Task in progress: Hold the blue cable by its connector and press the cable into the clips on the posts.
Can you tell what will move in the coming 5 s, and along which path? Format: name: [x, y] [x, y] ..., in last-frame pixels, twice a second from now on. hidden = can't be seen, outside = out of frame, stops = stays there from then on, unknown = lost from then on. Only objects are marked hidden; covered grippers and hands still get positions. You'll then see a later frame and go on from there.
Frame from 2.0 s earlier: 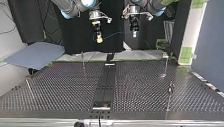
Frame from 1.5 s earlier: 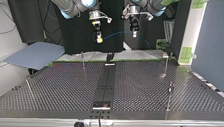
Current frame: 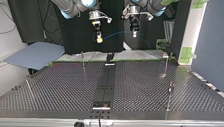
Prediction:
blue cable: [127, 32] [127, 31] [128, 30] [128, 30] [128, 30] [132, 27] [132, 33] [132, 40] [136, 48] [142, 57] [148, 64]
robot's left gripper: [135, 37] [135, 36] [135, 35] [135, 35] [135, 35] [140, 32] [141, 39] [142, 48] [151, 54] [158, 61] [169, 72]
robot's right gripper: [100, 40] [101, 40] [102, 35] [102, 35] [102, 35] [104, 36] [106, 45] [105, 56] [104, 65] [112, 68] [115, 75]

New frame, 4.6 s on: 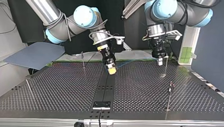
blue cable: [143, 59] [149, 66] [155, 71] [161, 75] [161, 79] [161, 83] [160, 87] stops
robot's left gripper: [161, 64] [170, 74] [179, 79] [187, 84] [188, 92] [186, 95] [190, 99] [187, 100] [186, 100] [179, 94] [178, 84]
robot's right gripper: [113, 70] [115, 75] [120, 76] [123, 79] [122, 79] [118, 81] [112, 84] [109, 91] stops

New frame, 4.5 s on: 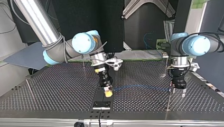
blue cable: [159, 89] [159, 88] [159, 86] [159, 85] [159, 86] [159, 86] [159, 85] stops
robot's left gripper: [179, 94] [178, 84] [174, 70] [179, 74] [174, 73] [175, 77] [173, 77] [173, 77] [172, 76] [166, 81] [162, 83]

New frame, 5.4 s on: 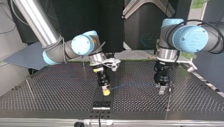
blue cable: [157, 85] [157, 87] [157, 87] [157, 88] [157, 88] [156, 87] [156, 87] [156, 86] [156, 85] [155, 81] [153, 75]
robot's left gripper: [160, 89] [161, 93] [161, 94] [162, 94] [162, 94] [161, 92] [160, 92] [160, 92] [160, 92] [152, 85] [140, 72]
robot's right gripper: [108, 90] [108, 90] [108, 90] [108, 90] [107, 90] [105, 90] [105, 90] [105, 90] [111, 85] [105, 81] [101, 75]

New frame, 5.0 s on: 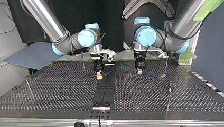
blue cable: [153, 75] [151, 69] [148, 65] [147, 64] [145, 64] [143, 64] [142, 64] [141, 63] [137, 62] [135, 63] [134, 62]
robot's left gripper: [140, 72] [136, 63] [131, 56] [126, 52] [122, 48] [116, 46] [110, 43] [104, 43] [99, 44] [96, 45] [93, 47]
robot's right gripper: [101, 75] [97, 69] [94, 61] [92, 50] [86, 40] [80, 35] [73, 43] [69, 47] [68, 48] [63, 50] [62, 50]

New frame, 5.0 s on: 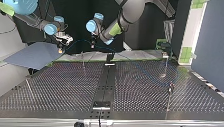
blue cable: [134, 62] [134, 61] [133, 65] [132, 63] [132, 64] [130, 64] [128, 67] [129, 66] [128, 67] [127, 68] [126, 69]
robot's left gripper: [93, 47] [93, 48] [93, 51] [92, 56] [94, 58] [95, 60] [95, 63] [97, 64] [98, 67] [98, 68] [98, 65]
robot's right gripper: [62, 50] [62, 50] [61, 53] [58, 56] [57, 56] [56, 56] [55, 57] [58, 58] [57, 63] [56, 65] [58, 66]

